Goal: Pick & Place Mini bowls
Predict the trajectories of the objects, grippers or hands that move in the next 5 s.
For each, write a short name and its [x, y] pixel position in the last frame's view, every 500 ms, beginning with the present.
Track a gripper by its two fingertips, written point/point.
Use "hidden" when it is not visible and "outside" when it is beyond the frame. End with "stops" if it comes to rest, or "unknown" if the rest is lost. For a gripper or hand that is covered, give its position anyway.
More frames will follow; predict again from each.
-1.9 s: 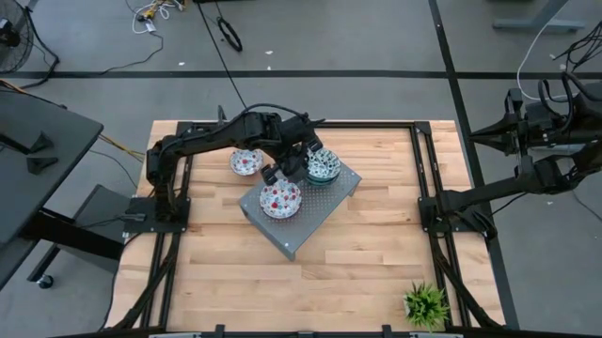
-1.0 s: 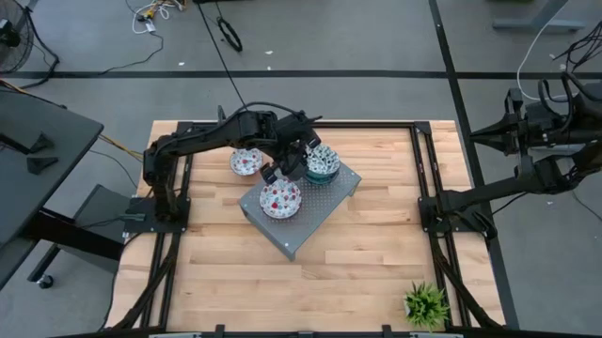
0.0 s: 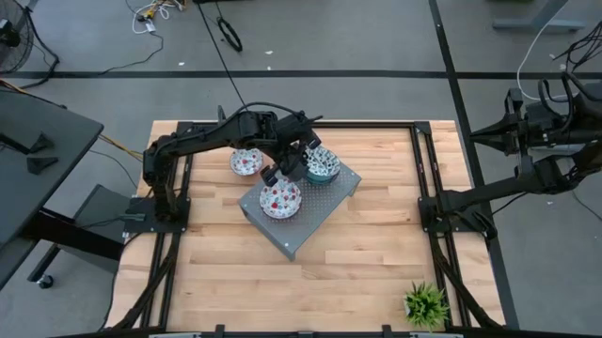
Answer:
robot's left gripper: [307, 168]/[304, 170] [308, 167]/[305, 169] [308, 166]/[306, 169] [310, 164]/[304, 170] [309, 161]/[303, 169] [303, 162]/[301, 165] [309, 164]/[308, 164] [324, 160]/[324, 160] [325, 160]/[325, 160] [318, 155]/[318, 155] [314, 159]/[314, 159]

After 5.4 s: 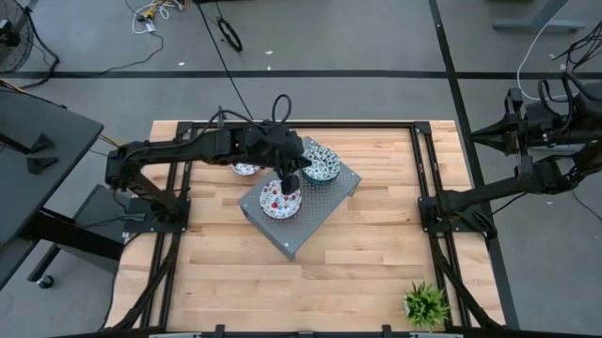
robot's left gripper: [312, 163]/[312, 163] [311, 164]/[311, 164] [310, 164]/[310, 164] [308, 166]/[308, 166] [307, 166]/[307, 166] [306, 167]/[306, 167] [306, 167]/[306, 167] [300, 161]/[300, 161] [274, 156]/[274, 156] [249, 158]/[250, 162] [235, 163]/[234, 172]

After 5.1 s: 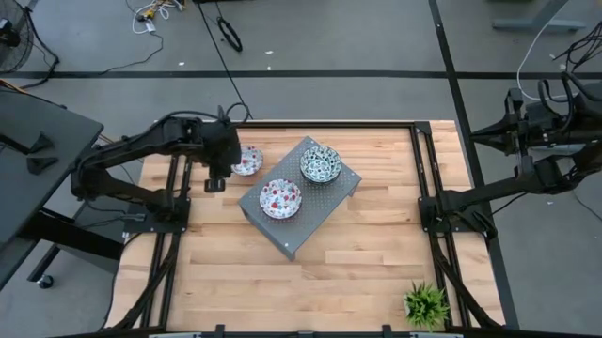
robot's left gripper: [233, 162]/[233, 172] [235, 158]/[232, 168] [236, 157]/[233, 167] [239, 162]/[236, 172] [239, 166]/[236, 176] [242, 167]/[239, 176] [240, 169]/[237, 178] [241, 167]/[239, 176] [245, 166]/[242, 175] [245, 169]/[244, 175] [245, 171]/[244, 173]

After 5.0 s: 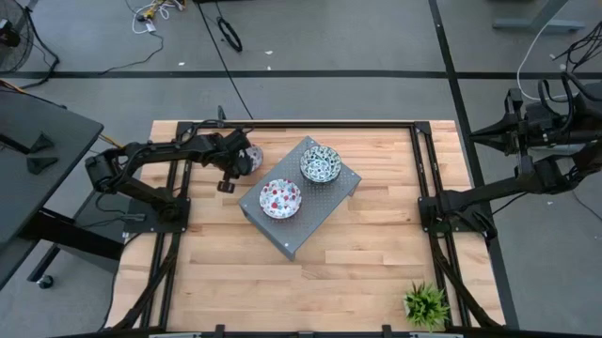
red floral mini bowl: [246, 159] [246, 158] [245, 152] [242, 140] [241, 128] [247, 122] [253, 123] [260, 148] [266, 174] [269, 185] [268, 187]
robot's left gripper: [245, 171]/[244, 173] [245, 171]/[245, 172] [244, 165]/[244, 166] [240, 154]/[240, 154] [241, 142]/[241, 143] [248, 137]/[248, 138] [248, 139]/[248, 139] [250, 163]/[250, 163] [251, 191]/[251, 191] [255, 200]/[255, 200] [258, 198]/[257, 199]

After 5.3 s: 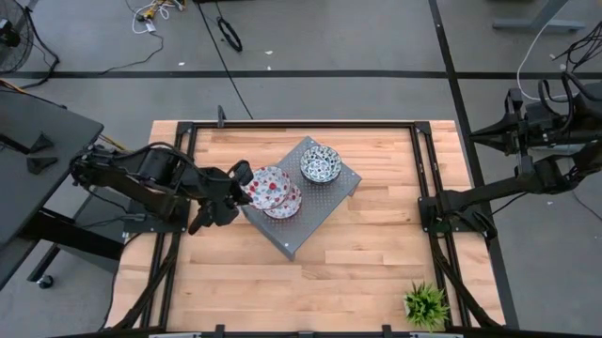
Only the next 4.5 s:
red floral mini bowl: [267, 188] [276, 188] [277, 191] [277, 195] [278, 198] stops
robot's left gripper: [253, 201]/[252, 201] [260, 200]/[259, 201] [263, 202]/[262, 203] [262, 203]/[262, 203] [262, 208]/[262, 209] [266, 209]/[266, 210] [267, 208]/[265, 210] [269, 206]/[265, 209] [269, 207]/[263, 211] [266, 207]/[261, 212]

